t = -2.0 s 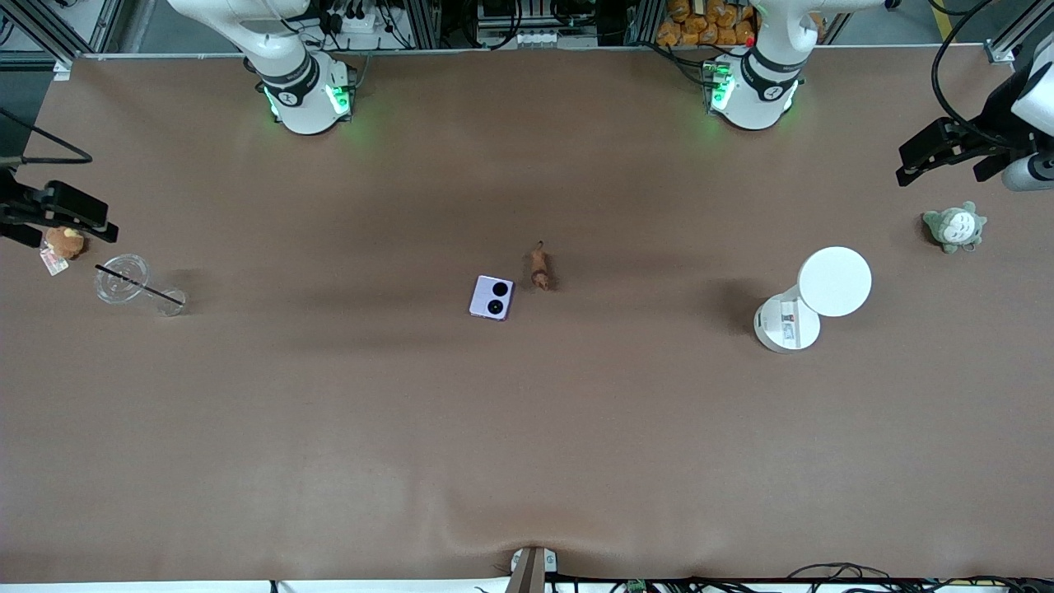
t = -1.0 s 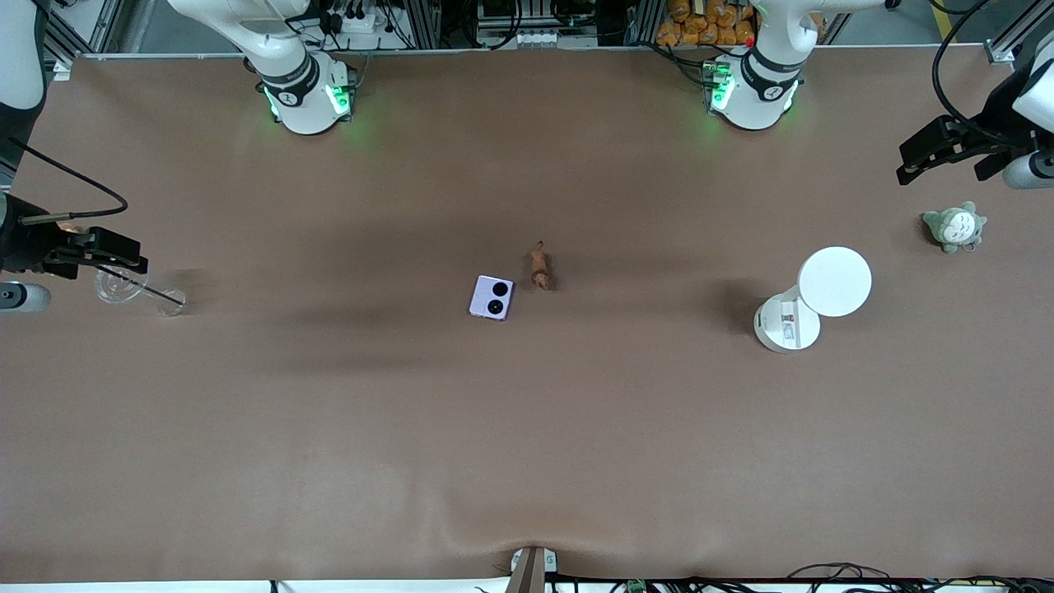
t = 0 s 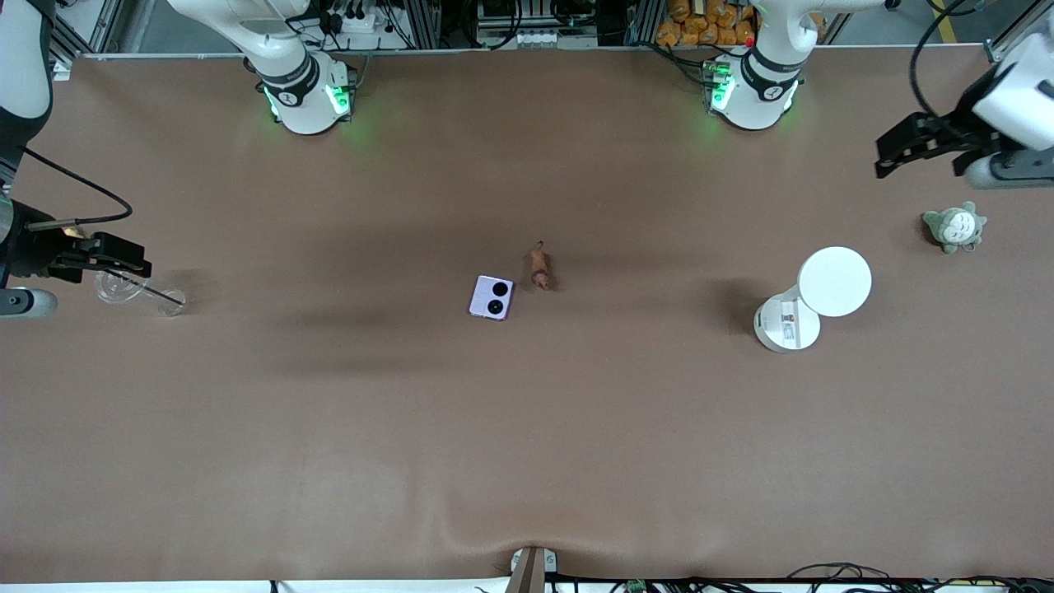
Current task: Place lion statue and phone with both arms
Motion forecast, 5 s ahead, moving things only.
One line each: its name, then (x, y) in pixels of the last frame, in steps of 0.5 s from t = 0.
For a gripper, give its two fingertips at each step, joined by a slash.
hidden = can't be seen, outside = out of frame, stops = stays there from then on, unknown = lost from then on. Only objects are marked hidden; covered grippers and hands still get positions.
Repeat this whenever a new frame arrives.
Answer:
robot's left gripper: (882, 175)/(953, 171) (782, 217)/(848, 214) (647, 271)/(703, 263) (572, 282)/(622, 270) (524, 280)/(567, 264) (516, 284)/(555, 267) (522, 286)/(559, 271) (526, 286)/(557, 273) (535, 285)/(550, 279) (573, 312)/(590, 307) (655, 336)/(673, 333)
robot's right gripper: (84, 276)/(148, 271) (90, 279)/(152, 273) (96, 281)/(158, 276) (114, 289)/(173, 283) (145, 293)/(200, 287) (194, 291)/(244, 282) (227, 292)/(273, 284) (259, 292)/(303, 285) (304, 300)/(350, 295) (370, 319)/(413, 317) (435, 318)/(477, 320)

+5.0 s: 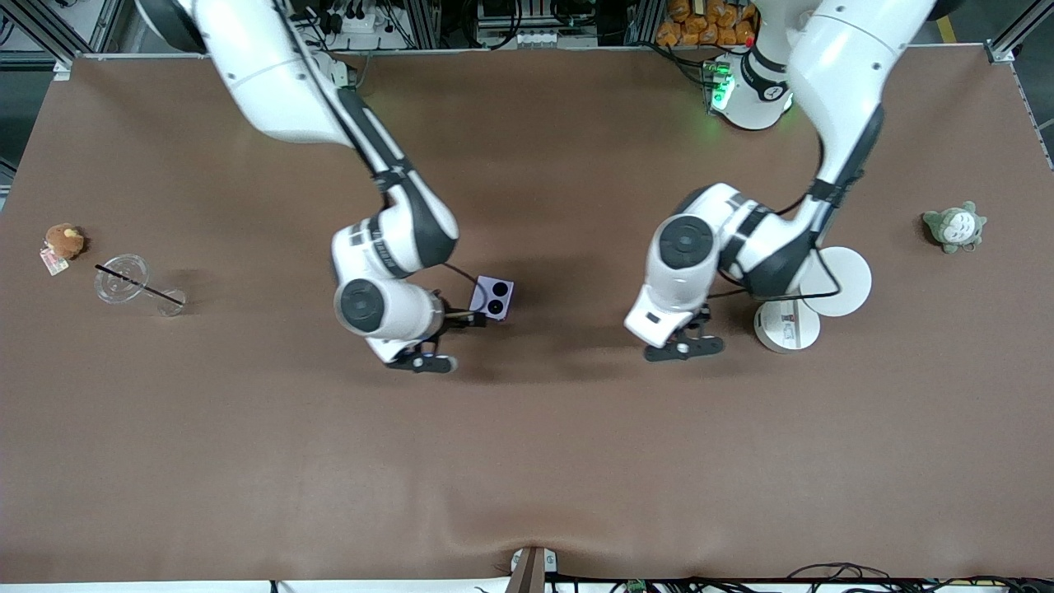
lavender flip phone: (491, 296) (491, 296) (491, 296) (491, 296) (476, 305) (424, 320) (327, 324) (277, 331) (241, 324) (230, 309) (234, 306)
robot's left gripper: (655, 336)/(673, 333) (700, 342)/(718, 341) (717, 330)/(734, 330) (727, 327)/(745, 327) (727, 328)/(744, 328) (714, 331)/(760, 331) (709, 314)/(763, 310) (747, 301)/(810, 288) (773, 291)/(838, 274) (880, 239)/(950, 231) (904, 185)/(974, 180)
robot's right gripper: (435, 318)/(477, 320) (462, 307)/(503, 309) (466, 297)/(506, 300) (471, 300)/(511, 304) (468, 307)/(503, 311) (403, 325)/(441, 327) (300, 333)/(339, 333) (242, 349)/(278, 344) (218, 332)/(252, 328) (216, 315)/(248, 311) (212, 312)/(248, 308)

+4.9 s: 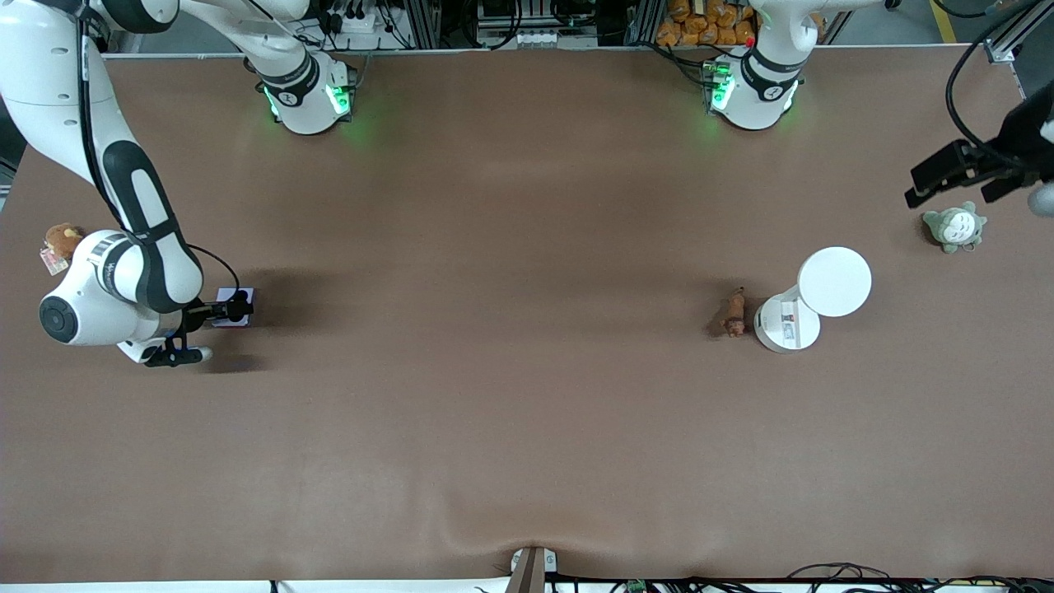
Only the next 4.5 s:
robot's left gripper: (912, 204)/(983, 197) (888, 156)/(958, 151) (899, 162)/(971, 155) (901, 164)/(973, 157) (901, 165)/(972, 157) (903, 165)/(975, 157) stops
robot's right gripper: (214, 312)/(249, 308) (195, 316)/(232, 311) (124, 362)/(171, 352) (75, 349)/(132, 339) (6, 302)/(77, 289) (5, 236)/(84, 223) (38, 242)/(113, 227) (39, 236)/(114, 218) (29, 229)/(105, 216) (56, 221)/(124, 213)

